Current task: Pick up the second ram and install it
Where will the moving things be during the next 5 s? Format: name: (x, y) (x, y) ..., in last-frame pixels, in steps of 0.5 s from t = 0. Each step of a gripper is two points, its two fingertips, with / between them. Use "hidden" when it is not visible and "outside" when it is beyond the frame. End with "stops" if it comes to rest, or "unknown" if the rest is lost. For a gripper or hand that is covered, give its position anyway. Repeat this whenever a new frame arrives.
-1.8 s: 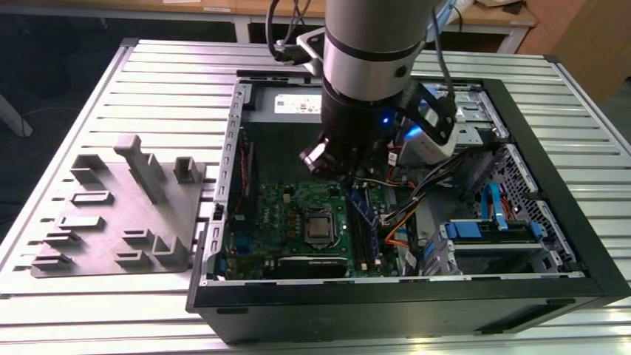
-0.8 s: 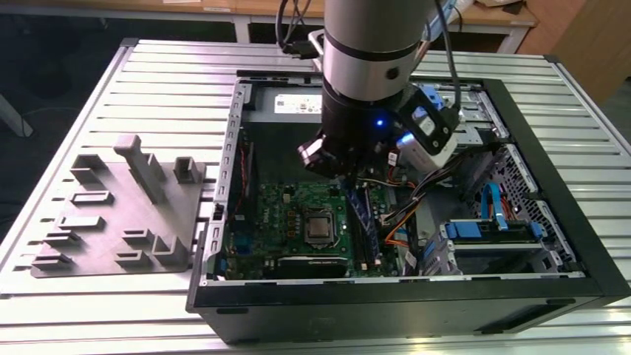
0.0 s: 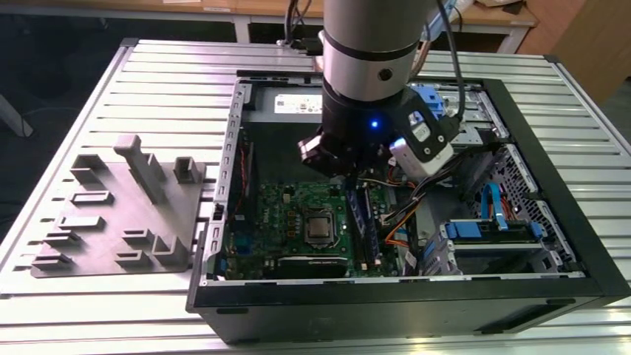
gripper: (350, 189)/(350, 189) (351, 190)/(351, 190) (352, 191)/(352, 191) (352, 191)/(352, 191) (352, 192)/(352, 192) (354, 193)/(354, 193) (357, 194)/(357, 194) (357, 197)/(357, 197) (358, 198)/(358, 198) stops

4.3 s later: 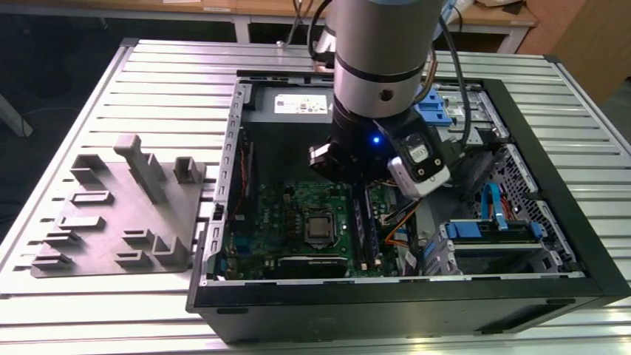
RAM stick: (360, 206) (361, 208) (361, 210) (362, 212) (363, 214) (363, 214) (364, 215) stops
gripper: (359, 199)/(359, 199) (361, 200)/(361, 200) (364, 202)/(364, 202) (363, 205)/(363, 205) (362, 207)/(362, 207) (362, 207)/(362, 207) (362, 209)/(362, 209) (363, 210)/(363, 210) stops

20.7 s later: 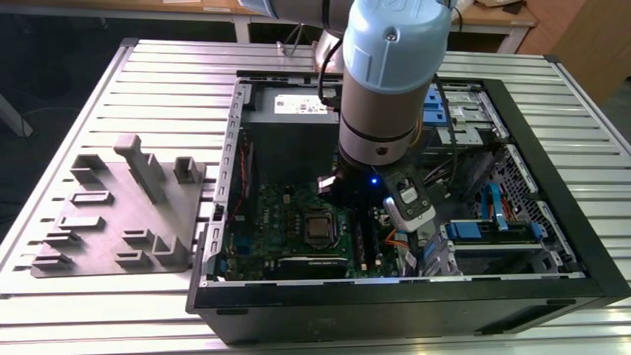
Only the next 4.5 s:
gripper: (361, 219)/(361, 219) (361, 218)/(361, 218) (363, 219)/(359, 219) (363, 217)/(360, 217) (364, 212)/(361, 213) (366, 207)/(362, 207) stops

